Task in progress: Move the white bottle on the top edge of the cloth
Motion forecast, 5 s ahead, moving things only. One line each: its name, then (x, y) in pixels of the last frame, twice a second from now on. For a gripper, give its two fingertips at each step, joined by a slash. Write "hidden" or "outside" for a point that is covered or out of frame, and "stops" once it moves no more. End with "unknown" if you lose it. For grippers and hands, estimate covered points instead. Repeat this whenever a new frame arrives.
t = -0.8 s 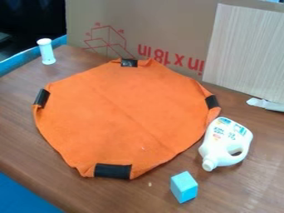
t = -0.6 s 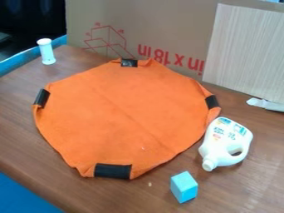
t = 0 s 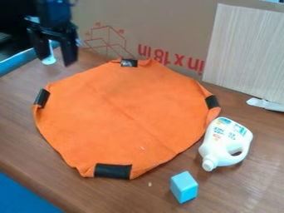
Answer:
white detergent bottle: (226, 144) (226, 144) (226, 144) (226, 144) (226, 144) (226, 144) (226, 144) (226, 144) (227, 144) (226, 142) (217, 140)
black robot gripper: (43, 59)/(69, 65) (82, 92)/(106, 105) (125, 105)/(153, 119) (168, 118)/(201, 134) (190, 122)/(225, 137) (204, 125)/(241, 139) (200, 134)/(237, 150) (190, 146)/(226, 165) (183, 156)/(219, 177) (190, 168)/(214, 181) (186, 169)/(204, 177)

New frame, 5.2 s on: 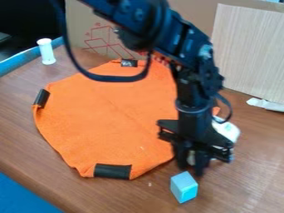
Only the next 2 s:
white detergent bottle: (212, 140) (170, 116) (126, 125) (124, 134) (124, 134)
black robot gripper: (182, 168)/(199, 176) (135, 149)/(152, 154) (90, 158)/(106, 161) (86, 162)/(104, 169) (76, 149)/(104, 157)

